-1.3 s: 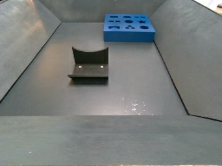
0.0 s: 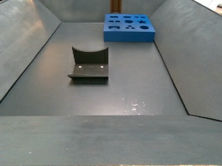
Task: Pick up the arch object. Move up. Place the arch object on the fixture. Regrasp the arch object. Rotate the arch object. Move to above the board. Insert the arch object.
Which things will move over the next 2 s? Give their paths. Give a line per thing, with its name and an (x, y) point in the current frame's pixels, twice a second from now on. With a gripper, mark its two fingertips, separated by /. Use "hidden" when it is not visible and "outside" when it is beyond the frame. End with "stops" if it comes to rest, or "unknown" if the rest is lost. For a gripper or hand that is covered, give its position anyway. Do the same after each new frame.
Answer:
brown arch-shaped peg: (116, 6) (115, 8) (115, 10) (115, 12) (114, 13)
gripper: outside outside outside outside (109, 0)/outside

